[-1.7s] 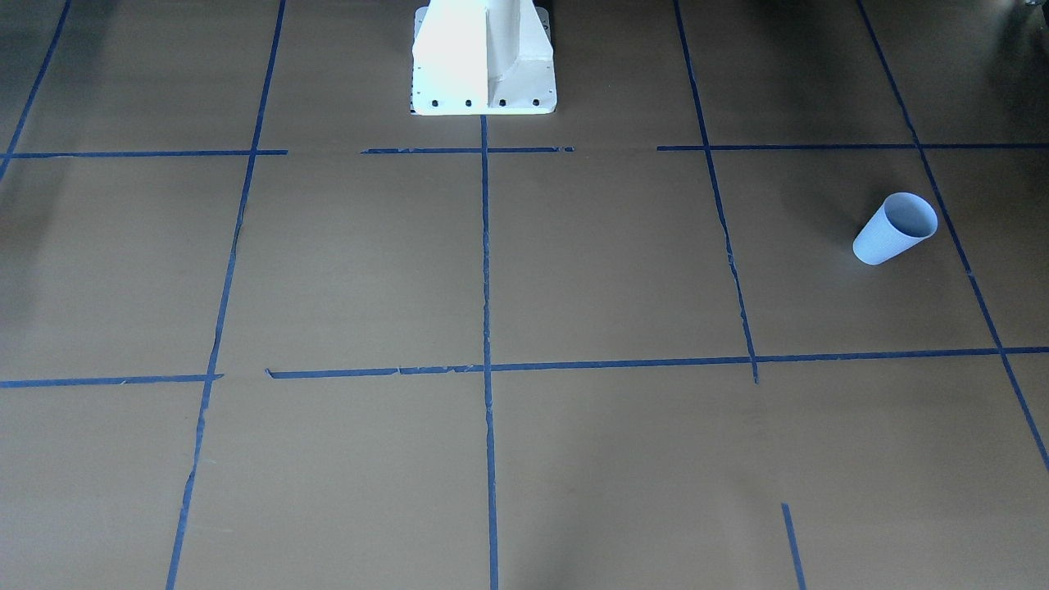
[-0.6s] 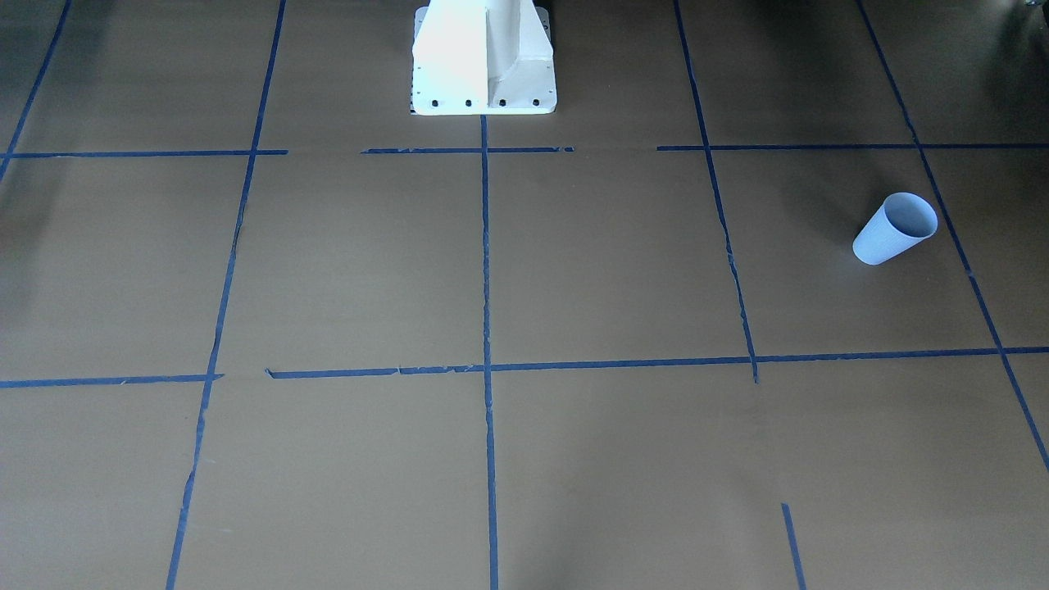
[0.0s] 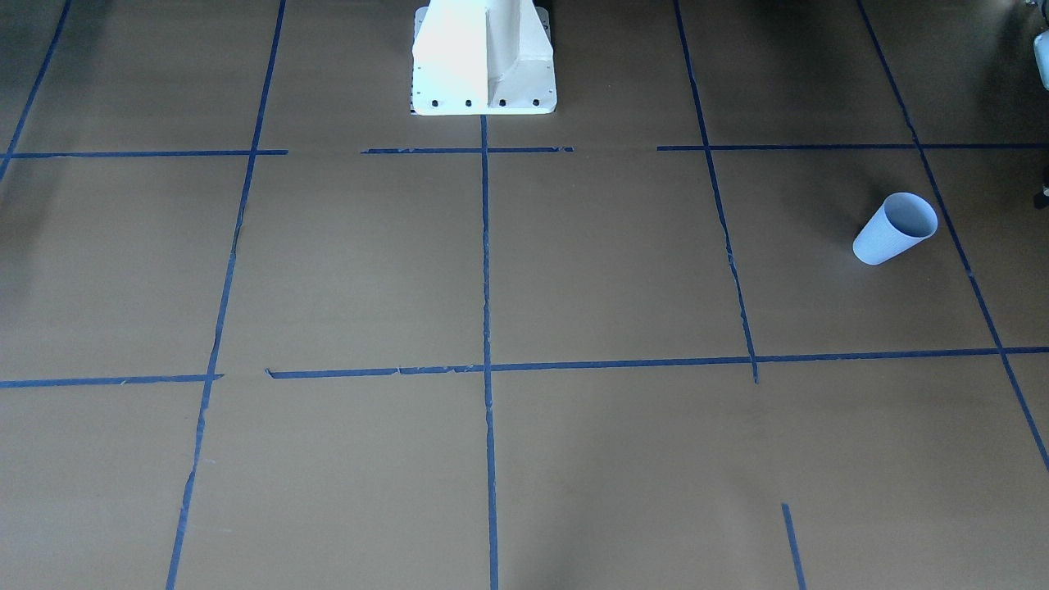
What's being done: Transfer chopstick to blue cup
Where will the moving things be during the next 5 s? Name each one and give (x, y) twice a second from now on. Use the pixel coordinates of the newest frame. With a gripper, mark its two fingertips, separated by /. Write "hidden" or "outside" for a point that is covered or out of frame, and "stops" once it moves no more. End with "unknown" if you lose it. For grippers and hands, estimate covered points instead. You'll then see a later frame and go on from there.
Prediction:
blue cup: (893, 229) (893, 229) (893, 229) (893, 231) (849, 232) (713, 231) (577, 230) (503, 231) (495, 233) (487, 236) (487, 236)
robot's left gripper: outside/(1039, 203) (1040, 238)/(979, 217) (974, 246)/(918, 225) (940, 243)/(903, 230) (913, 233)/(910, 232) (807, 232)/(804, 232) (597, 211)/(594, 211) (516, 224)/(513, 224) (512, 226)/(509, 226) (522, 216)/(488, 217) (549, 200)/(493, 201)

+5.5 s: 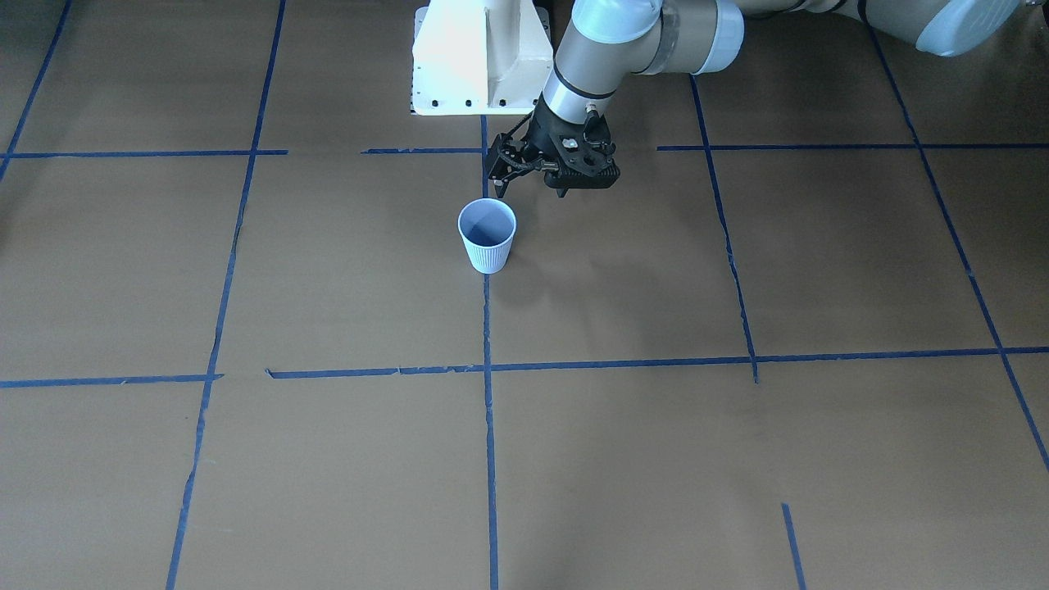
pink chopstick: hidden hidden hidden hidden hidden hidden (8, 208) (147, 178) (329, 138) (400, 154) (441, 185)
robot's left gripper: (556, 194)/(501, 194) (561, 192)/(506, 193) (561, 191)/(506, 191) (560, 190)/(505, 190) (560, 190)/(505, 189) (563, 191)/(508, 190) (569, 189)/(514, 187) (597, 198)/(541, 197) (611, 206)/(555, 206) stops
robot's right gripper: outside outside outside outside outside outside outside (45, 86)/(42, 88) (298, 80)/(293, 80) (399, 104)/(393, 103) (427, 132)/(421, 132)

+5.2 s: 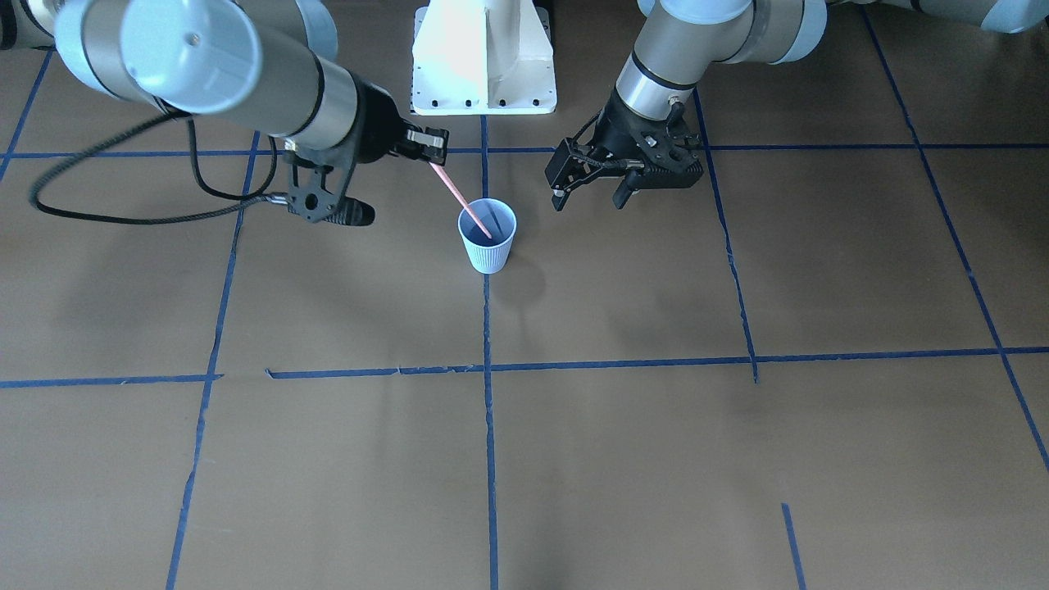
pink chopstick: (461, 200) (466, 235) stops
robot's left gripper: (613, 205)/(558, 206) (613, 205)/(558, 206) (634, 212)/(579, 215) (726, 218)/(668, 216) (879, 214)/(815, 206) (1029, 199)/(960, 187) outside/(1047, 206) outside outside outside outside
robot's right gripper: (442, 158)/(436, 157) (485, 184)/(457, 178) (381, 166)/(329, 157) (159, 202)/(113, 197) outside outside outside outside outside outside outside

